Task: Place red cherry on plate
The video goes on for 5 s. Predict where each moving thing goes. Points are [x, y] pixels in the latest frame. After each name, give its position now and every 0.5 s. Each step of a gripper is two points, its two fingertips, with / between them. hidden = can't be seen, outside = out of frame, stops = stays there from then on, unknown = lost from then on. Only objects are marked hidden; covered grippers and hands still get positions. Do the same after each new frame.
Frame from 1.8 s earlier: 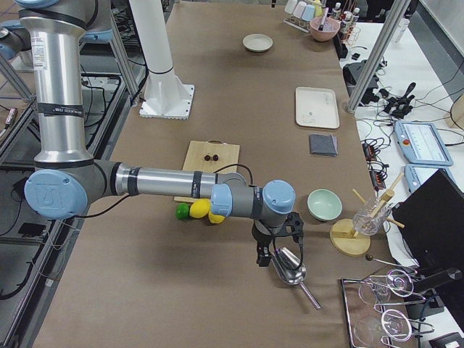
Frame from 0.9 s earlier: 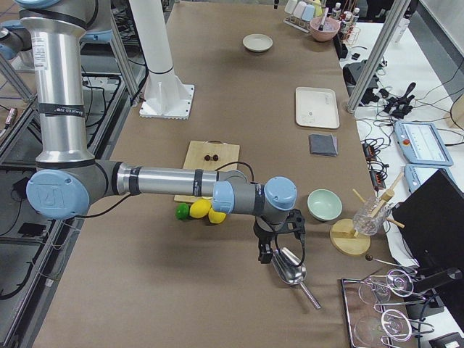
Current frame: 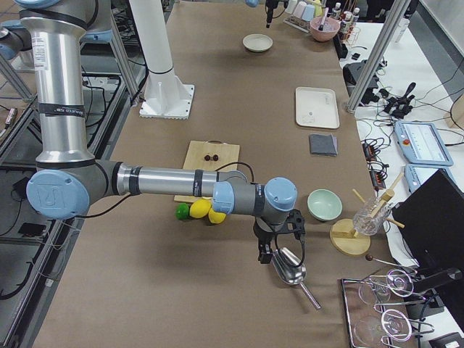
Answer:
round cream plate: [257, 43] [257, 43] [257, 43] [257, 43] [258, 44] [258, 45] [260, 48] [265, 55] [269, 62] [263, 77] [257, 92]
robot's left gripper: [263, 23]/[263, 29] [261, 25]/[260, 31] [257, 28]/[256, 33] [256, 31]/[255, 36] [255, 33]/[255, 37] [255, 36]/[255, 37] [259, 34]/[259, 34] [270, 30]/[271, 30] [261, 55]/[261, 56] [248, 79]/[249, 79] [245, 91]/[245, 92]
robot's right gripper: [257, 234]/[261, 259] [258, 234]/[261, 259] [258, 234]/[261, 259] [258, 234]/[261, 259] [257, 233]/[261, 258] [258, 233]/[261, 258] [259, 232]/[263, 257] [263, 228]/[267, 252] [266, 220]/[272, 243] [264, 216]/[269, 240] [263, 217]/[268, 241]

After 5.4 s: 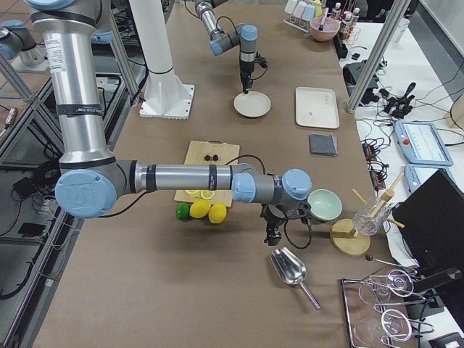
robot's left gripper: [244, 92]/[246, 94] [252, 74]/[258, 80] [266, 46]/[270, 52] [272, 24]/[271, 31] [269, 15]/[267, 21] stops
robot's right gripper: [262, 218]/[267, 241] [262, 217]/[267, 240] [263, 215]/[267, 237] [263, 213]/[267, 236] [262, 214]/[266, 236] [266, 199]/[268, 221] [255, 153]/[252, 171] [237, 133]/[231, 148] [224, 134]/[219, 148] [218, 146]/[216, 160] [218, 150]/[216, 164]

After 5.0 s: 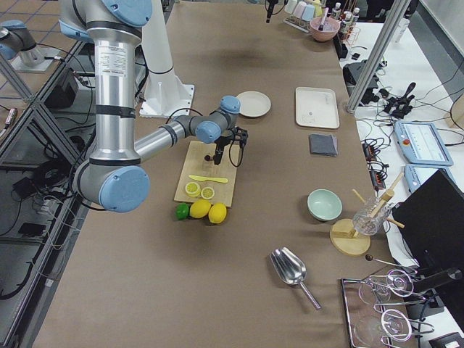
pair of dark red cherries: [212, 157] [212, 157] [212, 157] [212, 157] [216, 151] [229, 129] [242, 115] [256, 105] stops
robot's right gripper: [219, 150]/[216, 164] [218, 151]/[215, 165] [217, 153]/[215, 165] [217, 157]/[216, 162] [219, 153]/[218, 156] [233, 132]/[232, 135] [250, 108]/[248, 111] [261, 105]/[260, 108] [262, 101]/[258, 106] [265, 101]/[258, 112] [268, 122]/[265, 136]

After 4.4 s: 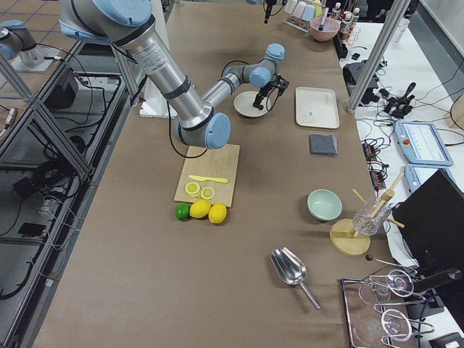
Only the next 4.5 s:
robot's left gripper: [264, 16]/[263, 22] [265, 16]/[263, 22] [265, 16]/[264, 22] [266, 15]/[264, 22] [267, 15]/[265, 22] [267, 14]/[265, 21] [268, 11]/[266, 18] [268, 8]/[267, 15] stops
robot's right gripper: [265, 99]/[257, 109] [268, 116]/[264, 129] [269, 154]/[270, 170] [266, 194]/[270, 214] [263, 207]/[267, 229] [263, 209]/[267, 231] [265, 218]/[270, 241] [266, 227]/[272, 251] [271, 228]/[277, 252] [272, 233]/[277, 258]

